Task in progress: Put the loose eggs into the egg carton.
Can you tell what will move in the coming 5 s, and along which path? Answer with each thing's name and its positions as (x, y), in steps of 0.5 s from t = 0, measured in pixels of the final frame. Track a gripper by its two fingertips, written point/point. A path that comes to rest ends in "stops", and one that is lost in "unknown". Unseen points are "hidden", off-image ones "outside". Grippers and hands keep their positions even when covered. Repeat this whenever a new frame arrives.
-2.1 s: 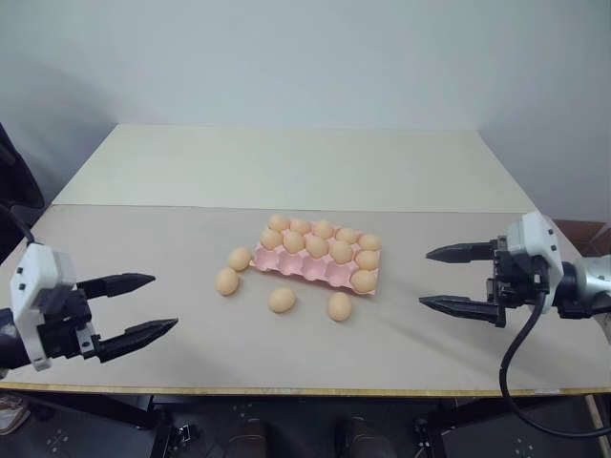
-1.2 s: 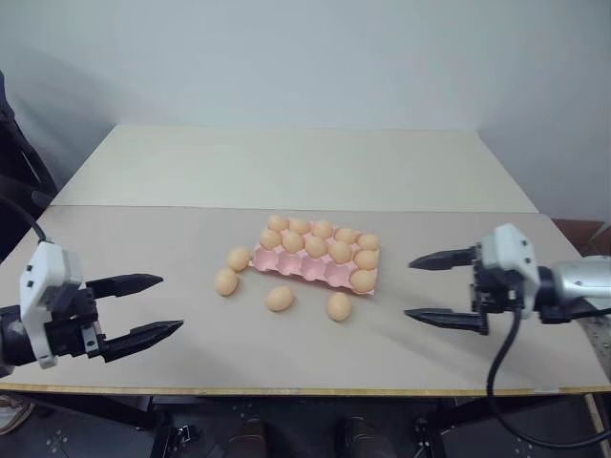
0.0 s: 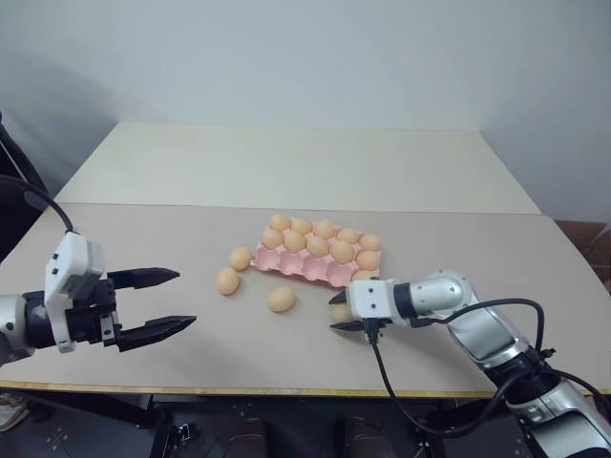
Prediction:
light brown egg: (343, 312) (333, 265) (339, 273) (337, 273) (335, 273) (331, 272) hidden (327, 273) stops
light brown egg: (281, 300) (281, 300) (281, 300) (281, 300) (281, 300) (276, 300) (275, 300) (274, 301) (277, 294) (287, 276) (297, 258)
light brown egg: (227, 281) (227, 281) (227, 281) (227, 281) (227, 281) (221, 282) (218, 283) stops
light brown egg: (240, 259) (240, 259) (242, 259) (240, 259) (238, 259) (233, 259) (231, 260) stops
left gripper: (180, 275)/(198, 317) (180, 270)/(198, 314) (181, 268)/(199, 313) (170, 266)/(188, 308) (158, 263)/(179, 303) (173, 264)/(190, 305) (174, 266)/(192, 306) (173, 265)/(191, 305) (172, 266)/(189, 307) (169, 268)/(187, 309) (167, 271)/(185, 312)
right gripper: (328, 302)/(329, 326) (318, 252)/(315, 276) (336, 235)/(327, 277) (384, 251)/(377, 296) (423, 269)/(419, 317) (324, 261)/(323, 308) (270, 284)/(272, 316) (265, 291)/(264, 307) (270, 283)/(269, 305) (280, 265)/(277, 286) (290, 248)/(286, 267)

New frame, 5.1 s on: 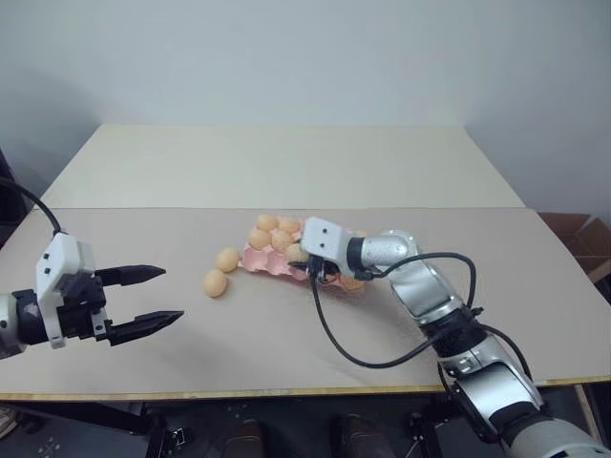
light brown egg: (299, 255) (302, 259) (301, 265) (301, 265) (305, 265) (307, 265) (310, 265) (306, 265) stops
light brown egg: (214, 283) (214, 283) (214, 283) (216, 283) (218, 282) (213, 269) (232, 250) (277, 248) (276, 260) stops
left gripper: (166, 271)/(184, 312) (160, 273)/(179, 312) (153, 275)/(173, 312) (170, 277)/(192, 304) (200, 269)/(226, 287) (206, 263)/(226, 278) (229, 248)/(242, 262) (262, 235)/(277, 256) (224, 231)/(245, 263) (210, 234)/(233, 263) (196, 238)/(221, 263)
right gripper: (292, 244)/(287, 263) (343, 245)/(338, 275) (402, 246)/(394, 288) (420, 263)/(415, 309) (419, 262)/(414, 309) (417, 259)/(411, 307) (415, 256)/(408, 304) stops

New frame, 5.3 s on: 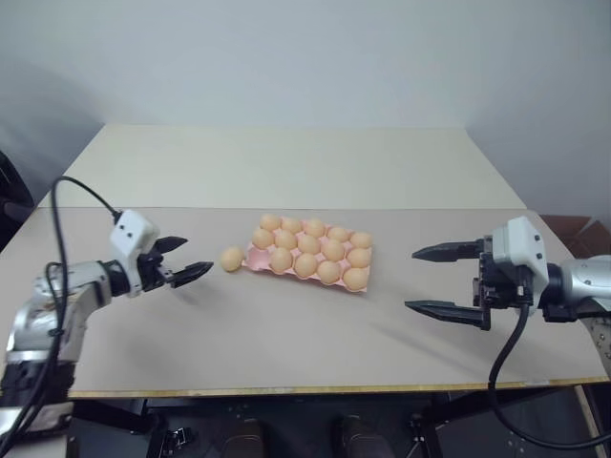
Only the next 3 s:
light brown egg: (231, 259) (231, 258) (216, 255) (247, 245) (254, 257) stops
left gripper: (188, 239)/(214, 263) (219, 244)/(241, 264) (216, 246)/(231, 260) (247, 236)/(263, 252) (225, 235)/(244, 265) (170, 250)/(192, 285) (145, 266)/(170, 305)

